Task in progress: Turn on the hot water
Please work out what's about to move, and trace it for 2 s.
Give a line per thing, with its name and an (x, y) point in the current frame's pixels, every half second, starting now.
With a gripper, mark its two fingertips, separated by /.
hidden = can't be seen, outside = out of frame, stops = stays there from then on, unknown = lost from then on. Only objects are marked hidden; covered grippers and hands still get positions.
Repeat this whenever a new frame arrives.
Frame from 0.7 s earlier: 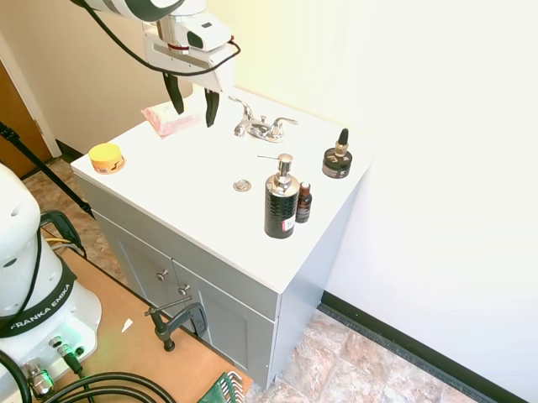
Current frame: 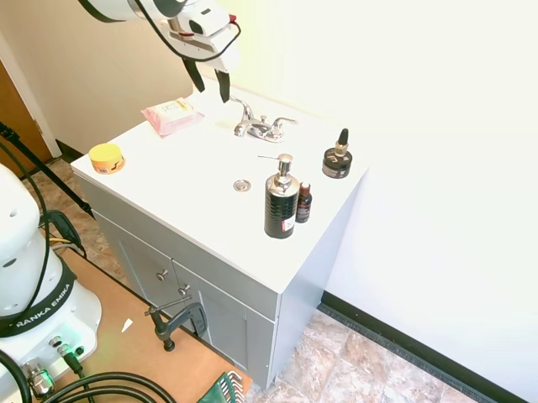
robot gripper: (202, 92)/(225, 102) (227, 88)/(247, 98) (233, 93)/(252, 103) (234, 97)/(253, 107) (231, 109)/(252, 117)

